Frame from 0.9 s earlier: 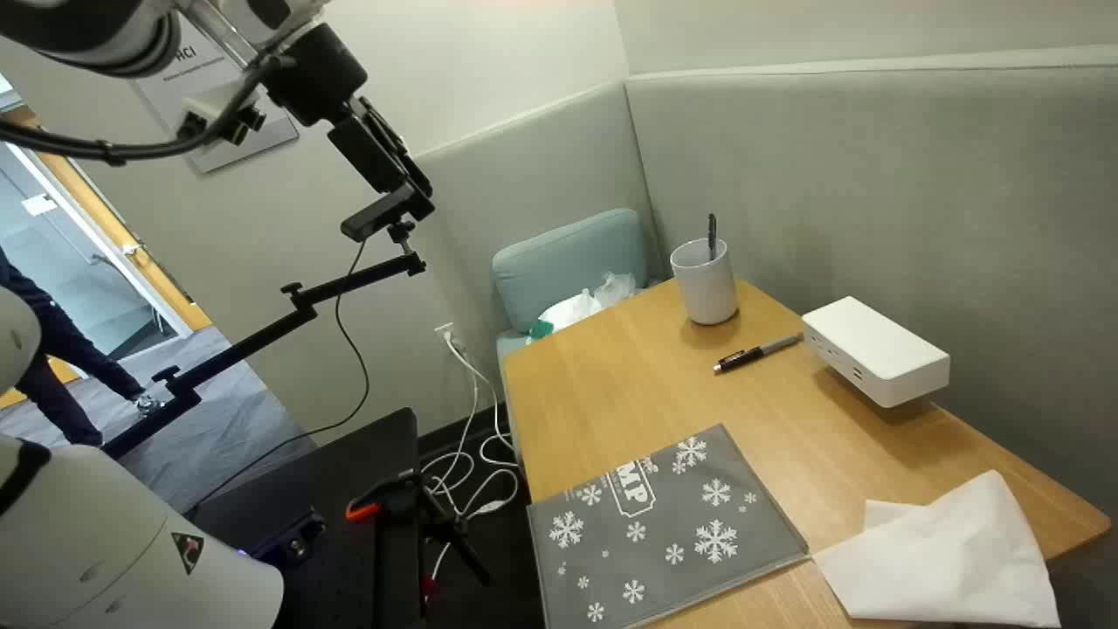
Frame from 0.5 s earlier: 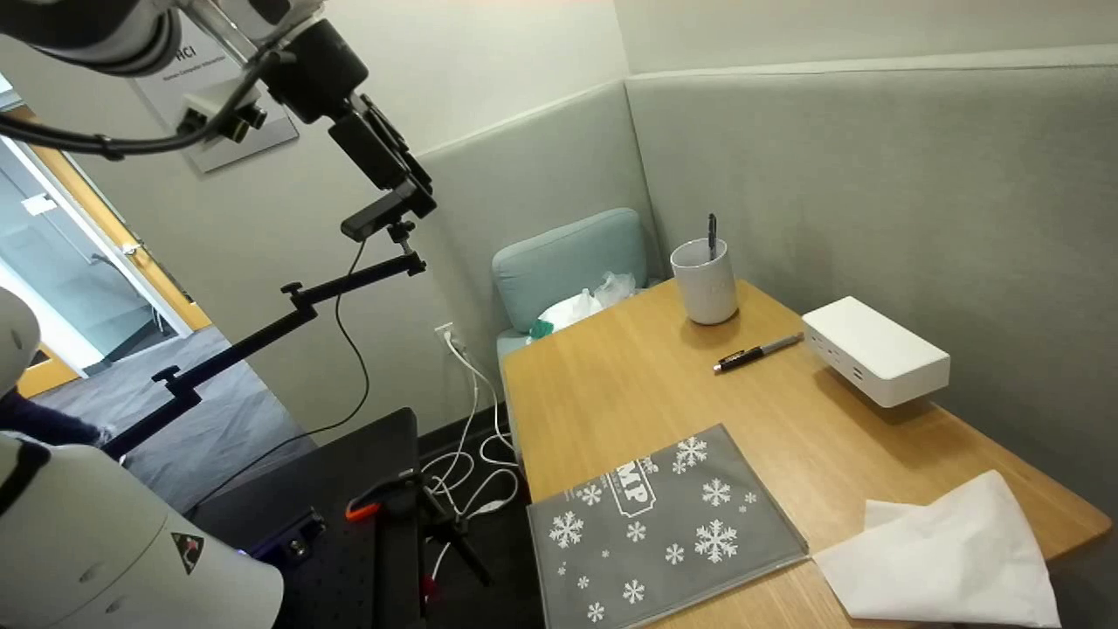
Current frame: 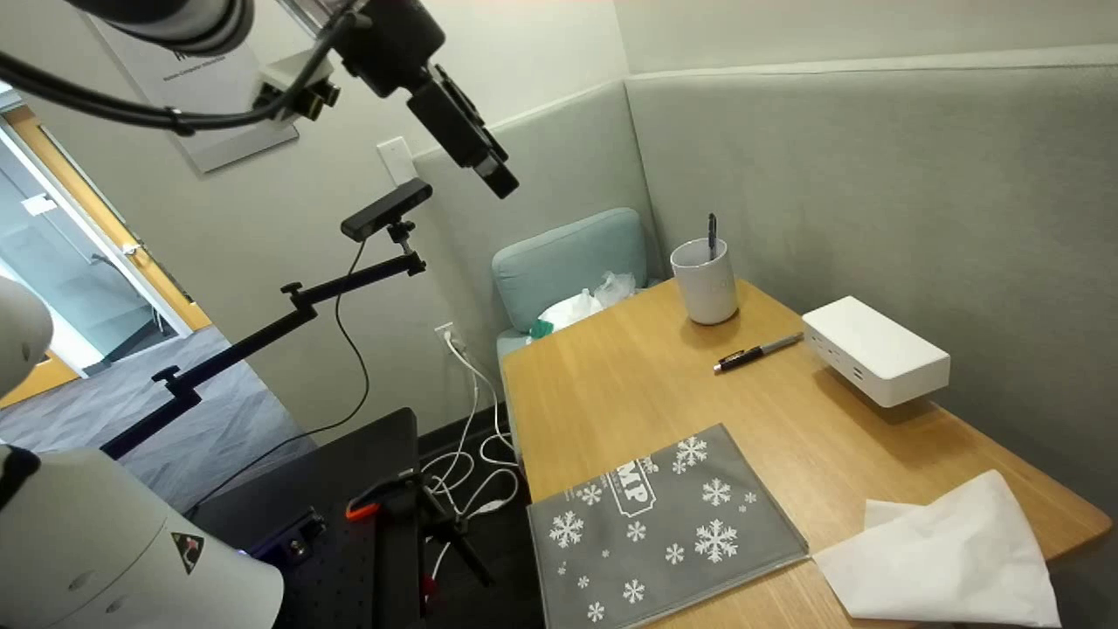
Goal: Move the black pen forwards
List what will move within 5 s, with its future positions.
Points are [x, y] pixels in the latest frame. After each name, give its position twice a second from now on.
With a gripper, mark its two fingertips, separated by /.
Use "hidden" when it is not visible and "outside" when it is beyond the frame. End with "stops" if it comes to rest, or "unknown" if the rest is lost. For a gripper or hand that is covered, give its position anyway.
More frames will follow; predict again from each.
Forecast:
black pen with grey grip: [758, 353] [758, 353] [758, 353] [758, 353] [758, 353] [758, 353] [759, 354] [762, 357] [752, 328] [712, 291] [660, 293]
gripper: [510, 187]/[500, 163] [635, 215]/[603, 188] [660, 223]/[627, 194] [708, 292]/[684, 253] [758, 344]/[733, 303] [773, 364]/[747, 325] [786, 369]/[764, 340] [785, 361]/[779, 353] [771, 328]/[767, 323] [737, 284]/[734, 279] [665, 296]/[664, 292]

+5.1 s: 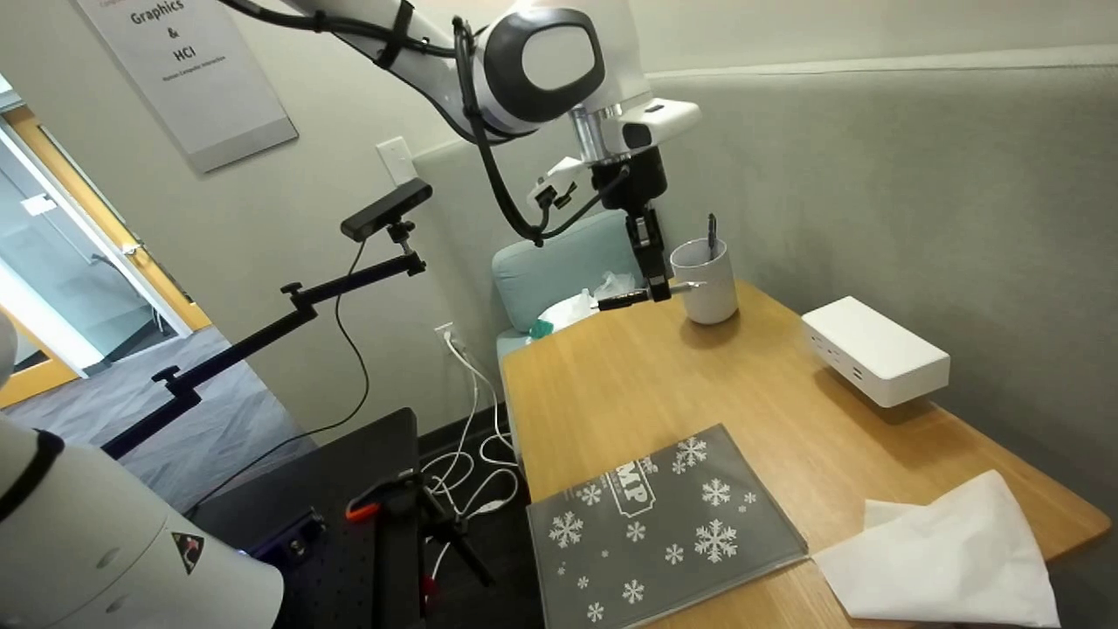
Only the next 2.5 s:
black pen with grey grip: [646, 295] [620, 331] [606, 364] [597, 398] [588, 431] [581, 445]
gripper: [664, 297]/[663, 293] [636, 328]/[636, 322] [595, 384]/[598, 377] [590, 404]/[593, 396] [601, 420]/[612, 394] [589, 407]/[601, 359]

